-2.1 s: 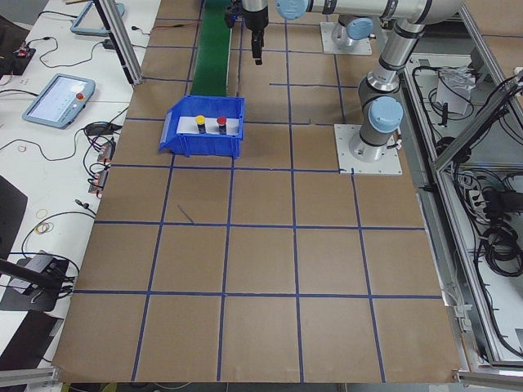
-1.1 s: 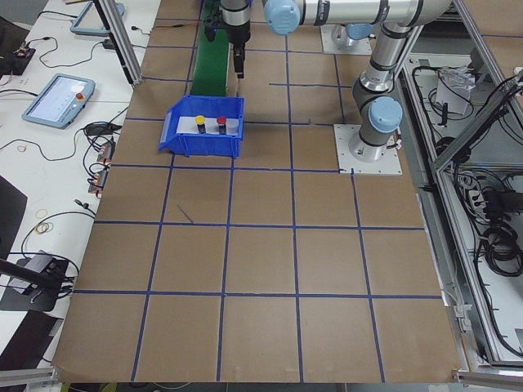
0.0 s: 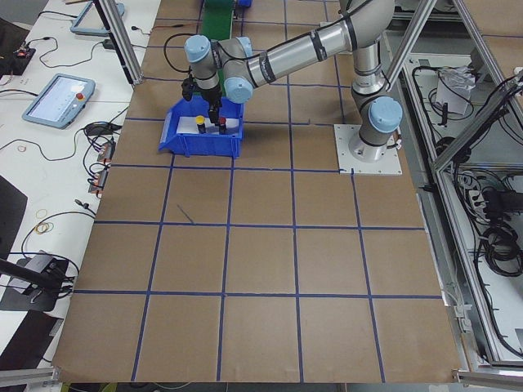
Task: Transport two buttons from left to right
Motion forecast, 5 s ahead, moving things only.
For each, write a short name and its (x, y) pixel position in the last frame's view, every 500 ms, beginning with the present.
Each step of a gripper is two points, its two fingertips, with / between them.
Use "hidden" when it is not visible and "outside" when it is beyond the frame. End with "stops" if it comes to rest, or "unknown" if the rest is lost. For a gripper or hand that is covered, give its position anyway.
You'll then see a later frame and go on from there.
red push button: (221, 125) (221, 125) (221, 125) (220, 124) (222, 111) (223, 89) (210, 81) (200, 76) (197, 76) (195, 78) (196, 81)
robot's left gripper: (219, 125)/(220, 108) (223, 129)/(225, 112) (223, 130)/(224, 114) (224, 127)/(224, 119) (220, 115)/(221, 107) (231, 79)/(231, 71) (216, 71)/(216, 64) (202, 75)/(202, 68) (201, 76)/(201, 68) (197, 78)/(198, 71) (197, 79)/(198, 72)

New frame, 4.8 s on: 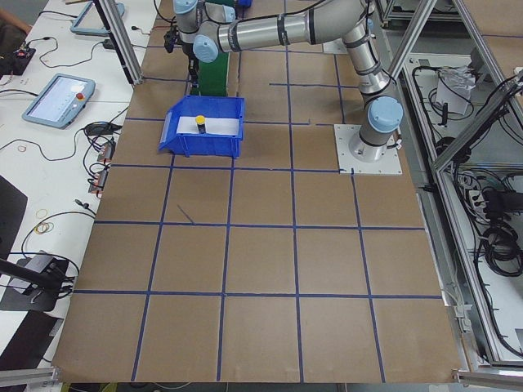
red push button: (194, 80) (200, 82) (202, 83) (205, 84) (205, 82) hidden hidden hidden hidden hidden hidden
yellow push button: (200, 124) (200, 124) (200, 124) (200, 124) (200, 124) (200, 124) (200, 124) (200, 124) (200, 124) (201, 121) (203, 105)
robot's left gripper: (196, 79)/(197, 72) (202, 81)/(203, 74) (206, 83)/(206, 76) (204, 81)/(206, 66) (200, 80)/(202, 64) (195, 103)/(196, 86) (194, 119)/(196, 102) (198, 129)/(201, 113) (198, 131)/(201, 115) (197, 126)/(199, 119) (197, 104)/(198, 96)

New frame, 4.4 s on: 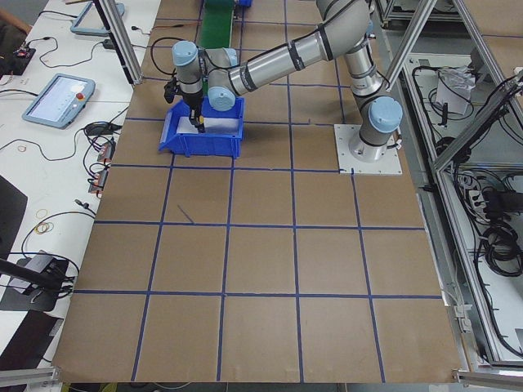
red push button: hidden hidden hidden (208, 66) (208, 65) (208, 63) (208, 61) (208, 59) (208, 58) stops
yellow push button: (200, 124) (202, 108) (205, 92) (207, 76) (205, 78) (203, 81) stops
robot's left gripper: (198, 128)/(200, 120) (196, 110)/(197, 103) (202, 78)/(202, 71) (205, 77)/(206, 71) (206, 79)/(207, 73) (202, 83)/(202, 77) (200, 85)/(200, 79) (200, 85)/(200, 80) (201, 86)/(201, 81) (201, 87)/(201, 76) (199, 77)/(200, 65)

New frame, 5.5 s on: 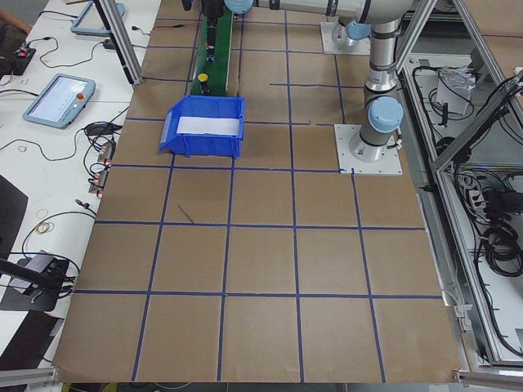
red push button: (209, 52) (209, 50) (209, 48) (210, 46) (210, 44) (210, 43) (210, 41) (210, 39) (211, 37) stops
yellow push button: (203, 83) (203, 81) (204, 79) (204, 77) (204, 75) (205, 73) (205, 71) (205, 69) (205, 67) stops
robot's left gripper: (211, 56)/(212, 43) (234, 70)/(236, 54) (240, 69)/(242, 53) stops
robot's right gripper: outside outside outside outside outside (233, 2)/outside (216, 6)/outside (210, 4)/outside (216, 6)/outside (225, 6)/outside (227, 7)/(211, 3)

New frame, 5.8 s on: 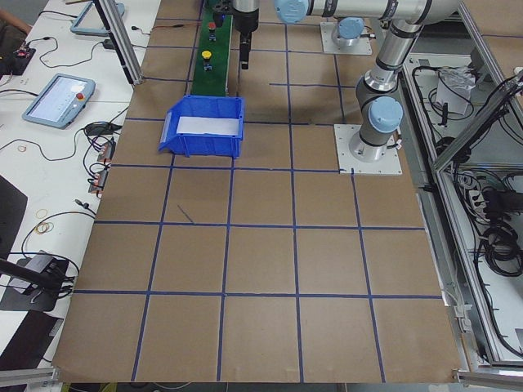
red push button: (212, 31) (212, 30) (212, 28) (212, 26) (212, 24) (213, 23) (213, 21) (213, 19) (213, 18) stops
yellow push button: (207, 60) (207, 59) (207, 57) (208, 55) (208, 52) (208, 50) (208, 49) (208, 47) (209, 45) stops
robot's right gripper: (227, 8)/(210, 6) (226, 8)/(210, 6) (227, 8)/(210, 6) (226, 8)/(210, 6) (226, 8)/(210, 6) (227, 9)/(210, 8) (228, 11)/(212, 11) (223, 13)/(207, 13) (223, 16)/(206, 15) stops

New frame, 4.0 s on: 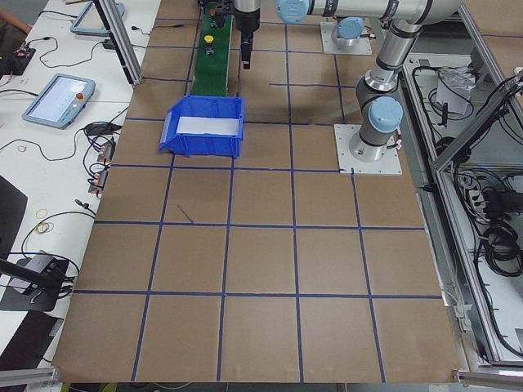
yellow push button: (209, 45) (209, 43) (210, 41) (210, 39) (210, 37) (210, 35) (210, 34) (211, 32) (211, 30) stops
robot's right gripper: (223, 16)/(206, 15) (223, 16)/(207, 16) (224, 18)/(208, 17) (222, 17)/(211, 17) (215, 7)/(209, 6) outside outside outside outside outside outside

